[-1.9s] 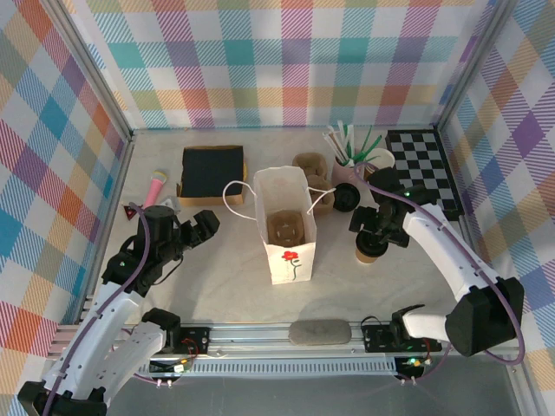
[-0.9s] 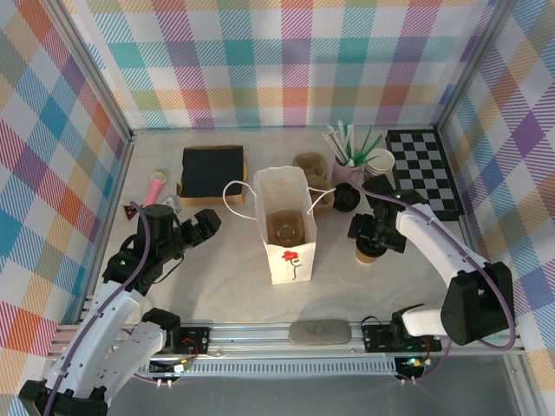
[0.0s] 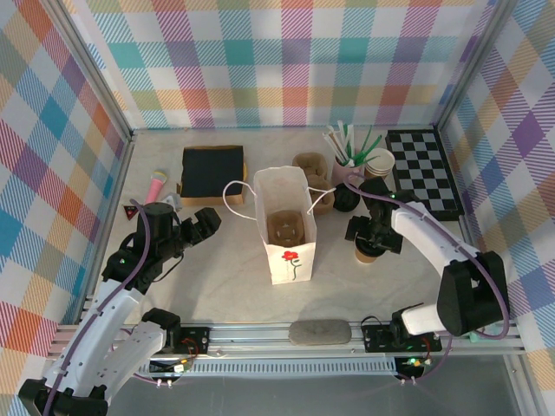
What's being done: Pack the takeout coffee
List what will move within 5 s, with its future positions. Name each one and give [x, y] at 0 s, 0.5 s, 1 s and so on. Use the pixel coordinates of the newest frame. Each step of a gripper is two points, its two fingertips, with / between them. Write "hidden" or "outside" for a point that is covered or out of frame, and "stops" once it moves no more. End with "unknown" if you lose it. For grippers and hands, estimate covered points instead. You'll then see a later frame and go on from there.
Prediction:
brown coffee cup with black lid: [369, 247] [369, 247] [368, 247] [367, 247] [367, 247] [366, 247] [362, 245] [359, 244] stops
robot's right gripper: [355, 239]/[386, 247] [352, 243]/[383, 250] [352, 244]/[382, 249] [351, 246]/[380, 249] [352, 246]/[379, 247] [353, 247]/[379, 249] [350, 240]/[377, 241] [345, 244]/[371, 243] [343, 242]/[375, 241] [344, 247]/[375, 246] [343, 250]/[373, 249]

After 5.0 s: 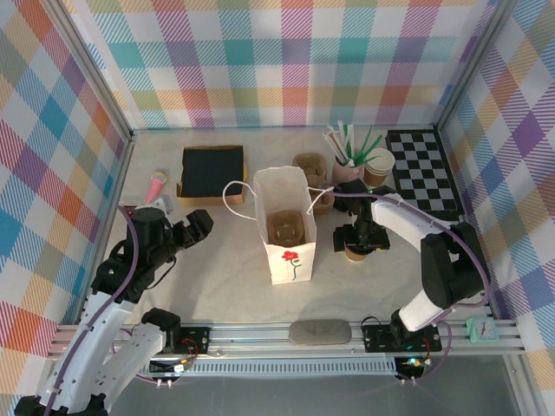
brown coffee cup with black lid: [357, 245] [357, 245] [357, 245] [357, 238] [357, 218] [358, 195] [351, 178] [304, 178] [275, 192] [280, 201] [284, 210]
robot's left gripper: [182, 229]/[206, 216] [181, 230]/[205, 217] [180, 231]/[204, 218] [180, 231]/[204, 218] [180, 229]/[204, 216] [181, 227]/[205, 215] [182, 226]/[205, 213] [185, 219]/[208, 208] [196, 201]/[217, 192] [220, 194]/[239, 187] [238, 196]/[244, 194]
robot's right gripper: [343, 250]/[373, 249] [342, 252]/[373, 251] [344, 251]/[371, 251] [345, 251]/[371, 251] [339, 227]/[367, 224] [351, 201]/[382, 197] [341, 184]/[371, 180] [295, 186]/[323, 178] [266, 202]/[295, 192] [271, 212]/[301, 202] [271, 218]/[301, 208]

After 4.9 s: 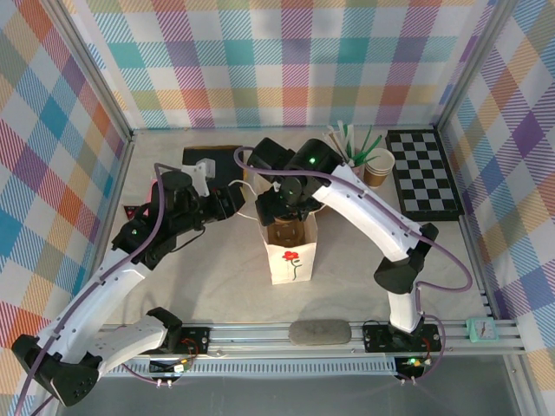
brown coffee cup with black lid: [284, 209] [286, 212] [286, 214] [287, 218] [291, 228] [293, 236] [295, 237] [296, 239] stops
white paper bag with red flowers: [286, 224] [288, 226] [288, 230] [290, 234] [294, 238] [298, 243] stops
robot's left gripper: [238, 195]/[245, 193] [245, 209]/[248, 208] [242, 212]/[255, 206] [223, 209]/[241, 205] [230, 209]/[240, 207] [229, 209]/[241, 207] [220, 177]/[240, 175] [249, 184]/[268, 189] [260, 188]/[277, 195] [268, 191]/[274, 194] [268, 191]/[270, 192]
robot's right gripper: [270, 217]/[300, 207] [274, 216]/[303, 204] [273, 209]/[301, 196] [276, 224]/[303, 210] [279, 235]/[307, 221] [281, 242]/[309, 229] [279, 242]/[308, 229] [283, 245]/[311, 232] stops

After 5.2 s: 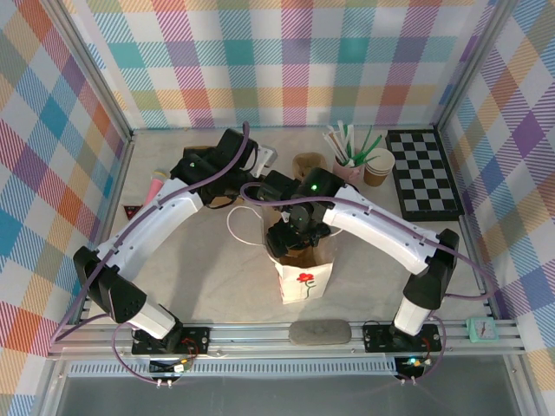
robot's left gripper: [266, 190]/[269, 191] [263, 188]/[266, 189] [259, 190]/[262, 191] [258, 190]/[261, 190] [256, 189]/[258, 190] [256, 188]/[258, 189] [252, 189]/[254, 189] [251, 188]/[254, 188] [247, 185]/[257, 188] [252, 183]/[263, 186] [258, 184]/[262, 186]
robot's right gripper: [281, 250]/[309, 237] [283, 248]/[311, 236] [278, 254]/[305, 241] [284, 253]/[310, 240] [278, 261]/[303, 247] [282, 260]/[309, 247] [281, 267]/[307, 255] [287, 262]/[313, 249] [280, 260]/[306, 247] [285, 260]/[311, 248] [285, 260]/[311, 248]

